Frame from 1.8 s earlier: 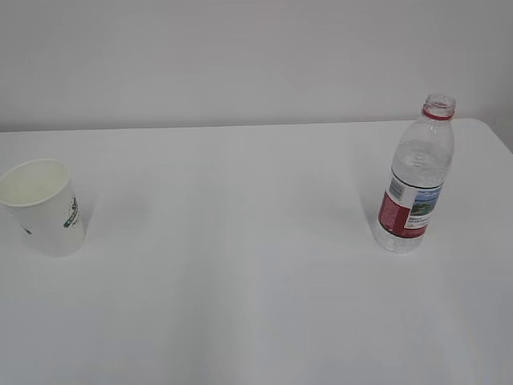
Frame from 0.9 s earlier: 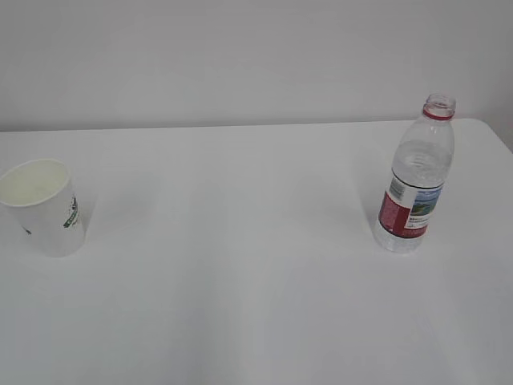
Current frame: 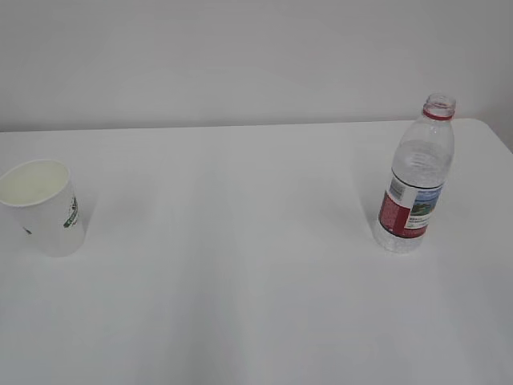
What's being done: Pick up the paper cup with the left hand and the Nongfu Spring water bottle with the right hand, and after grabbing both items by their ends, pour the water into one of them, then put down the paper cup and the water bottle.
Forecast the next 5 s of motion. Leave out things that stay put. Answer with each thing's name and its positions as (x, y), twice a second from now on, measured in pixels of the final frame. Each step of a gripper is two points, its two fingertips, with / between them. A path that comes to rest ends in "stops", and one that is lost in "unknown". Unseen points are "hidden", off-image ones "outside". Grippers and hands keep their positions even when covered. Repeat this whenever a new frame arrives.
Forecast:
robot's left gripper: outside outside outside outside outside (31, 112)/(76, 119) (0, 133)/(43, 132) outside/(17, 153) outside outside/(23, 219) (18, 249)/(57, 252)
robot's right gripper: outside outside outside outside outside outside (501, 186)/outside (468, 207)/outside (452, 224)/(504, 209) (463, 247)/outside (451, 237)/(502, 225)

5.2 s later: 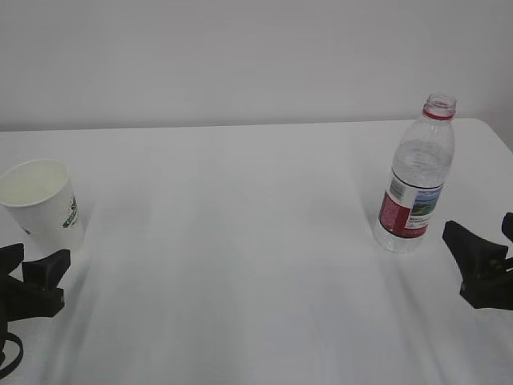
robot's right gripper: (450, 234)/(501, 225) (421, 250)/(474, 241) (400, 227)/(451, 219) (383, 213)/(431, 205) (377, 197)/(424, 191) (376, 198)/(423, 193) (376, 191)/(420, 187) (381, 190)/(417, 186) (382, 191)/(416, 185) (381, 192)/(415, 185) (387, 198)/(421, 191)

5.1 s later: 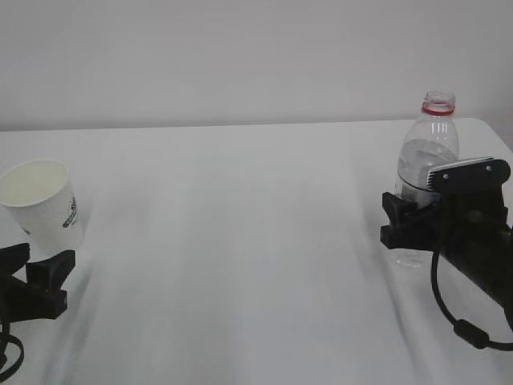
white paper cup: (45, 207) (45, 207) (45, 207) (45, 207) (45, 207) (45, 207) (38, 206) (32, 204) (33, 202) (36, 200) (39, 198)
clear water bottle with red label: (423, 182) (439, 161) (440, 163) (437, 165) stops
robot's left gripper: (32, 253)/(68, 258) (32, 253)/(68, 258) (32, 253)/(72, 258) (17, 248)/(72, 247) (23, 249)/(77, 245) (31, 243)/(84, 235) (21, 238)/(73, 227) (19, 232)/(69, 224) (29, 228)/(76, 222) (36, 214)/(81, 208) (40, 213)/(78, 208)
robot's right gripper: (387, 200)/(421, 193) (397, 179)/(433, 171) (396, 186)/(432, 176) stops

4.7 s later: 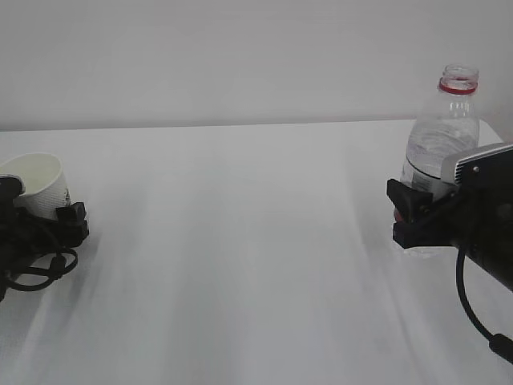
white paper cup: (38, 198) (39, 197) (45, 195) (63, 190) (111, 204) (135, 211) (175, 216) (215, 222) (254, 227) (266, 237) (279, 248)
clear water bottle with red label: (436, 165) (436, 165) (435, 165) (436, 165) (445, 171) (454, 173) (463, 178) (471, 182) (480, 187) (483, 183) (485, 179)
robot's left gripper: (37, 214)/(80, 208) (40, 212)/(77, 208) (46, 206)/(83, 202) (73, 205)/(108, 208) (127, 217)/(154, 228) (160, 224)/(181, 244) (201, 247)/(220, 274) (214, 228)/(233, 256) (266, 236)/(285, 268) (284, 246)/(304, 280) (296, 257)/(317, 294)
robot's right gripper: (393, 187)/(428, 177) (393, 187)/(428, 177) (393, 188)/(428, 176) (393, 187)/(428, 176) (399, 193)/(434, 182) (405, 199)/(441, 188) (417, 213)/(454, 200) (423, 215)/(461, 202) (431, 215)/(470, 202) (441, 217)/(480, 204) (445, 209)/(485, 194)

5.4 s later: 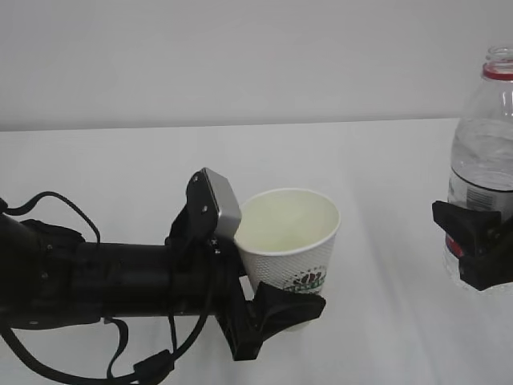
white paper cup: (289, 256) (309, 258) (325, 264) (330, 273) (332, 281) (333, 285) (334, 288) (336, 291) (340, 296) stops
clear water bottle with red label: (487, 176) (483, 182) (480, 187) (478, 191) (477, 191) (476, 188) (474, 191) (471, 195) (468, 198) (466, 200) (465, 201)
robot's left gripper: (297, 268)/(318, 306) (302, 274)/(322, 313) (332, 274)/(353, 313) (335, 281)/(355, 323) (337, 291)/(356, 334) (338, 295)/(356, 340) (338, 296)/(356, 341) (341, 300)/(357, 347) (348, 308)/(364, 357) stops
robot's right gripper: (438, 211)/(477, 191) (437, 217)/(473, 191) (438, 224)/(473, 193) (439, 226)/(472, 192) (441, 220)/(472, 183) (446, 216)/(476, 178) (447, 217)/(475, 176) (450, 217)/(473, 174) (451, 216)/(472, 172) (453, 213)/(471, 168) (455, 213)/(471, 168)

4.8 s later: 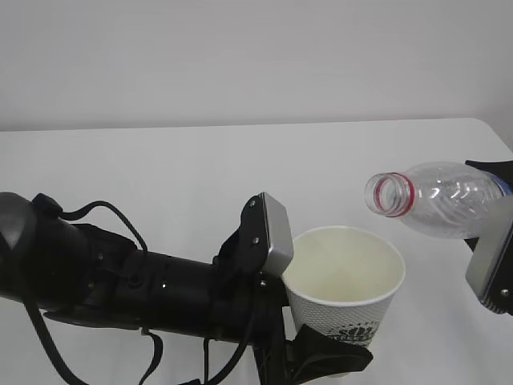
clear water bottle with red label: (466, 201) (465, 201) (464, 199) (463, 198) (463, 194) stops
robot's right gripper: (454, 213)/(470, 168) (456, 209)/(471, 163) (457, 202)/(471, 156) (458, 196)/(470, 150) (458, 191)/(471, 145) (459, 185)/(472, 139) (460, 184)/(472, 138) stops

